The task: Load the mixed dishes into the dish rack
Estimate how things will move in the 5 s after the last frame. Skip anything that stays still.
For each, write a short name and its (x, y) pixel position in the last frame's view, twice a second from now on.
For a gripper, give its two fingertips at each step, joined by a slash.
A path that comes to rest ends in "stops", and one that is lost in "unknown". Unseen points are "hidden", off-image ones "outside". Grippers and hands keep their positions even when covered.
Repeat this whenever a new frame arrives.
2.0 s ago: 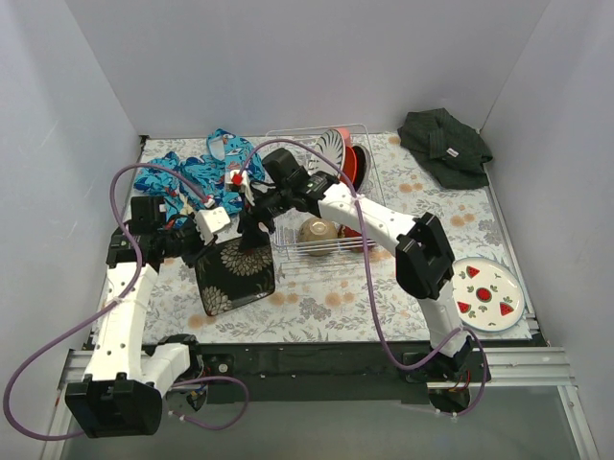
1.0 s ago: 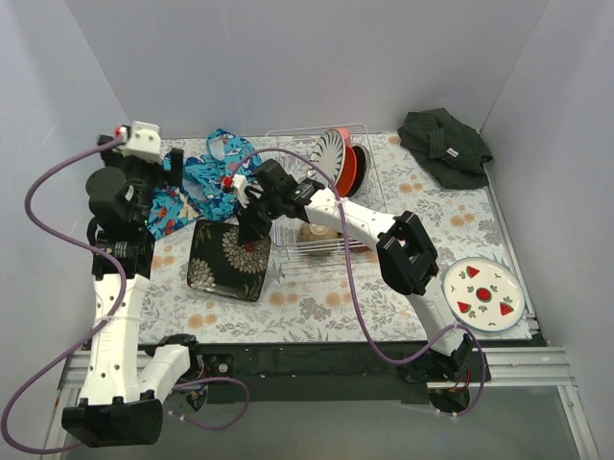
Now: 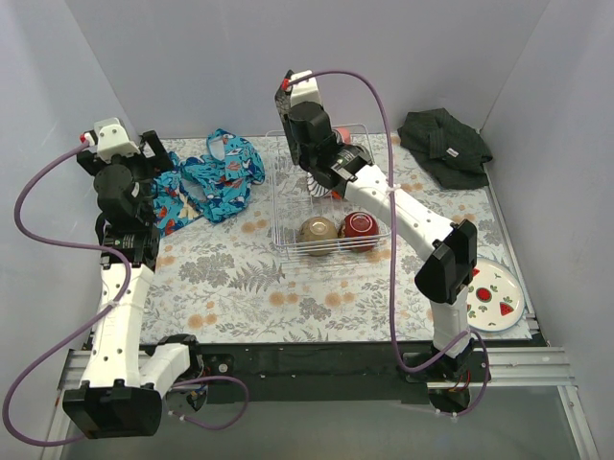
black square floral plate: (291, 121) (320, 137) (316, 147) (313, 155) (313, 155) (313, 157) stops
robot's left gripper: (111, 150)/(153, 137) (121, 162)/(162, 151) (127, 166)/(168, 156) (135, 167)/(175, 158) (140, 167)/(180, 158) (143, 169)/(182, 161) (146, 171)/(185, 163) (151, 176)/(189, 168) (160, 176)/(197, 169) (240, 177)/(262, 189) (318, 199)/(337, 213)
robot's right gripper: (311, 119)/(312, 119) (335, 127)/(336, 127) (330, 145)/(331, 144) (330, 147)/(331, 147) (331, 146)/(332, 145) (331, 145)/(332, 144) (328, 148)/(329, 148) (321, 155)/(324, 154) (317, 148)/(331, 144) (436, 167)/(462, 162) (448, 255)/(448, 255)

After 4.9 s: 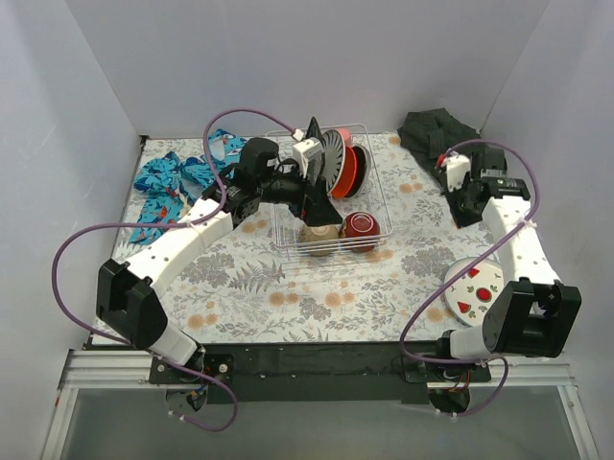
white round watermelon plate: (484, 294) (484, 294) (482, 294) (454, 292) (389, 296) (332, 304) (276, 312) (274, 312) (276, 316) (271, 303) (268, 282)
robot's left gripper: (326, 203)/(342, 218) (291, 177)/(316, 200) (261, 183)/(287, 208) (235, 207)/(264, 228) (200, 221)/(234, 232) (185, 230)/(221, 234) (225, 260)/(245, 264) (233, 280)/(246, 286) (248, 297)/(250, 298) (246, 264)/(248, 265) (248, 252)/(249, 254)
robot's right gripper: (457, 223)/(457, 223) (444, 282)/(444, 282) (452, 283)/(452, 283) (417, 294)/(417, 294) (344, 306)/(344, 306) (263, 303)/(263, 303) (324, 268)/(324, 245) (365, 247)/(375, 228) (360, 251)/(368, 234) (336, 254)/(340, 237) (306, 263)/(307, 242)

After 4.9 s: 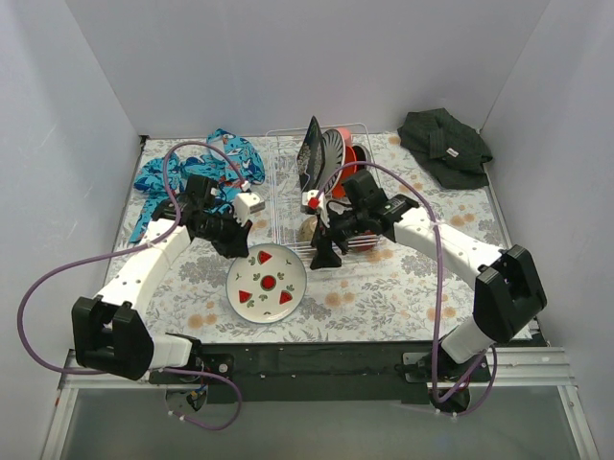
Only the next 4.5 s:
white round watermelon plate: (267, 283) (273, 278) (277, 212) (280, 145) (298, 138) (299, 139) (294, 151) (296, 158) (300, 161) (305, 164)
robot's left gripper: (247, 252)/(249, 254) (251, 246)/(253, 248) (216, 196)/(242, 208) (109, 154)/(152, 139) (114, 179)/(155, 162) (118, 190)/(159, 174) (125, 196)/(165, 181) (132, 199)/(171, 185) (150, 199)/(187, 189) (177, 210)/(209, 203)
robot's right gripper: (310, 266)/(310, 245) (289, 255)/(290, 235) (283, 238)/(283, 236) (297, 144)/(299, 143) (319, 138)/(322, 137) (314, 132)/(316, 132) (309, 148)/(311, 147) (294, 155)/(310, 151) (301, 125)/(336, 116) (409, 195)/(443, 189)

